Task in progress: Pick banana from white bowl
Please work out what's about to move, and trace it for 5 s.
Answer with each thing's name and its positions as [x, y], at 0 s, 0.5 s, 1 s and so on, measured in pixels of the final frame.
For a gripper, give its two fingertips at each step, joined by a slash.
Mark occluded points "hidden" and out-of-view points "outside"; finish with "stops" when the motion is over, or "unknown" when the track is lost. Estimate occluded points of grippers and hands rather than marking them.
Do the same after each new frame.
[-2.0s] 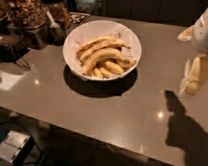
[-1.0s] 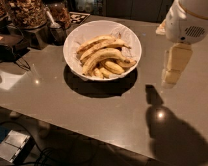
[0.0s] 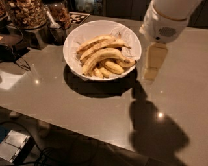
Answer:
robot gripper: [147, 83]/[141, 31] [131, 79]/[126, 30] [123, 74]/[119, 30] [118, 69]/[115, 29] [115, 65]/[113, 29] [112, 62]/[111, 29] [110, 61]/[110, 31] [110, 61]/[110, 35] [110, 61]/[111, 39] [111, 63]/[111, 42] [111, 60]/[112, 46]

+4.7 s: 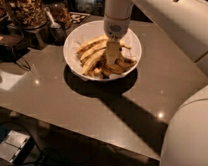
spotted yellow banana: [103, 57] [103, 57] [103, 57] [105, 56] [109, 54] [112, 52] [114, 50] [112, 48] [108, 47] [106, 45] [105, 42]
robot gripper: [111, 64]/[111, 43] [111, 59]/[112, 47] [111, 57]/[112, 48] [113, 55]/[113, 46] [117, 51]/[115, 42] [119, 47]/[116, 38] [119, 44]/[115, 34] [117, 42]/[113, 32] [112, 41]/[108, 31] [110, 37]/[105, 27] [108, 34]/[102, 23]

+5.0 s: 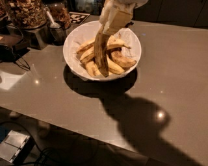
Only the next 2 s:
spotted yellow banana: [105, 42] [105, 41] [109, 45] [116, 50] [122, 55]
robot gripper: [108, 34]/[102, 23] [108, 32]/[102, 21] [112, 36]/[107, 25] [119, 41]/[113, 31] [125, 47]/[119, 36]

